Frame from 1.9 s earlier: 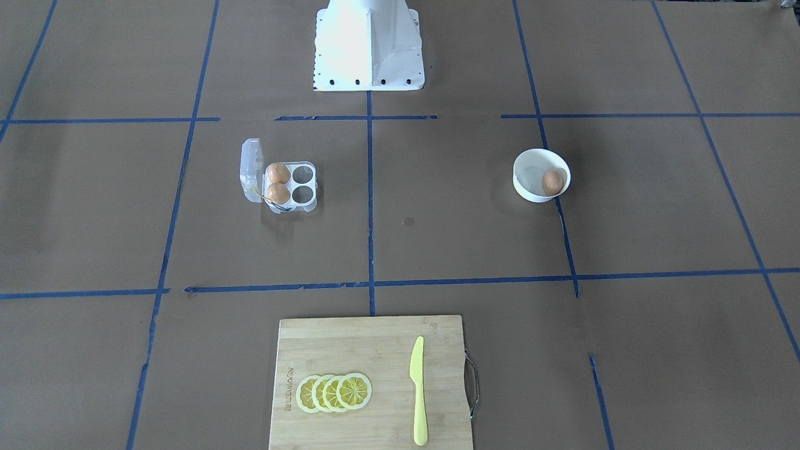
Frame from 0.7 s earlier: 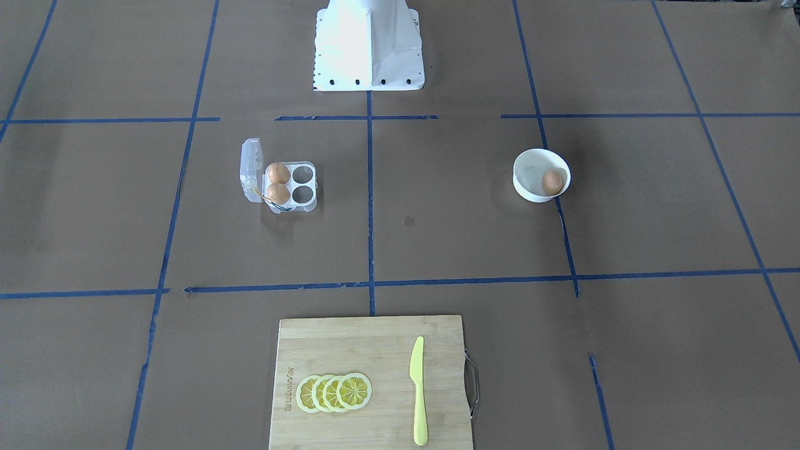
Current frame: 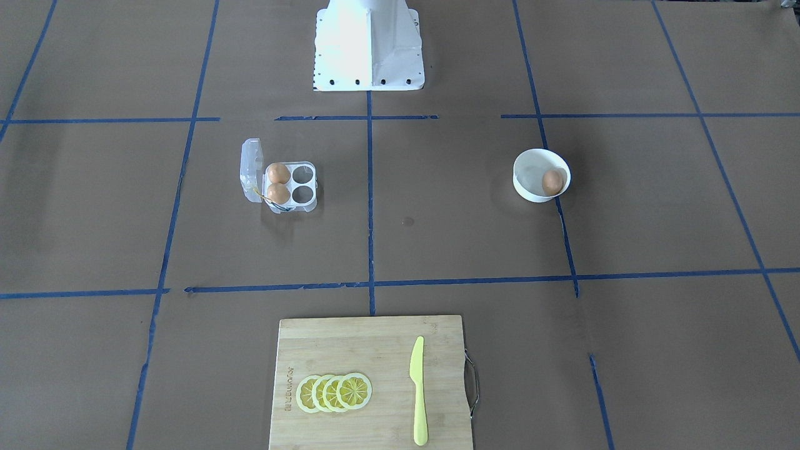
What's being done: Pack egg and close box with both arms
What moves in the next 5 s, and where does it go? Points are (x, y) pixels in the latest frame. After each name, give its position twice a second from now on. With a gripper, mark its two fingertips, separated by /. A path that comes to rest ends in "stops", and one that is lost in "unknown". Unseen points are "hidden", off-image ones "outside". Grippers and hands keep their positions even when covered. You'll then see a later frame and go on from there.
robot's left gripper: outside outside (746, 211)/(694, 186) (619, 191)/(581, 175) (578, 182)/(544, 171) (566, 181)/(536, 172) (561, 181)/(531, 172) (561, 183)/(532, 175) (560, 184)/(530, 176) (556, 184)/(527, 176) (549, 188)/(520, 180)

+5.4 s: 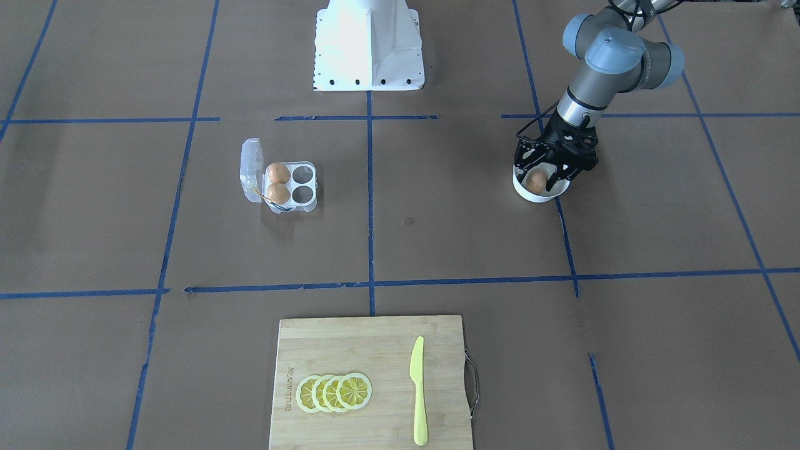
brown egg: (536, 181) (540, 183) (544, 184) (520, 184) (465, 180) (401, 170) (337, 160) (323, 164) (311, 168) (302, 171) (302, 171)
robot's left gripper: (546, 190)/(519, 182) (544, 190)/(525, 184) (551, 193)/(531, 185) (542, 197)/(521, 183) (474, 195)/(456, 176) (398, 181)/(385, 162) (337, 171)/(328, 154) (299, 171)/(290, 154) (289, 173)/(281, 157) (295, 177)/(280, 146) (299, 182)/(282, 148)

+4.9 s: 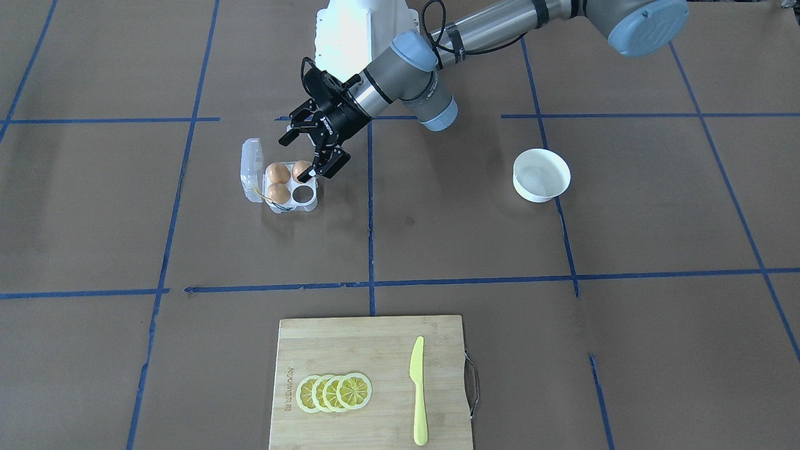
robot's left gripper: (298, 180)/(280, 146) (335, 202)/(316, 166) (459, 235)/(428, 198) (694, 271)/(636, 233) outside outside outside stops
robot's right gripper: outside outside outside outside outside outside outside outside (49, 204)/(24, 205) (150, 189)/(150, 189) (229, 182)/(229, 182)

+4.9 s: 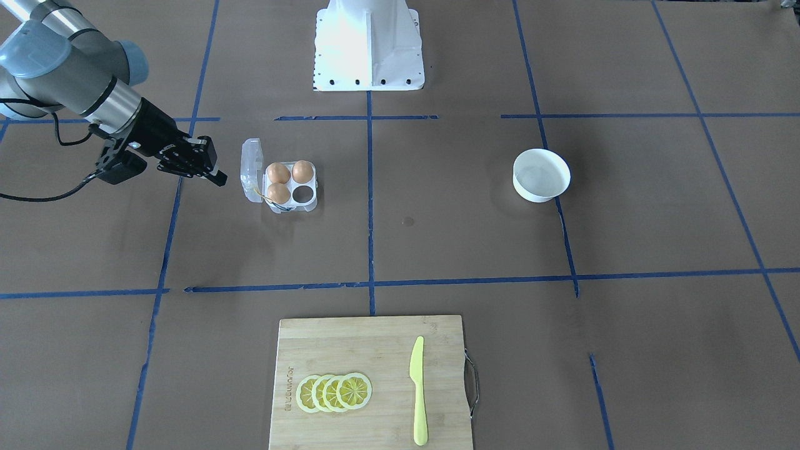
robot's right gripper: (223, 183)/(223, 183) (263, 178)/(263, 178) (266, 179)/(266, 179) (230, 198)/(230, 198) (109, 229)/(109, 229) outside outside outside outside stops

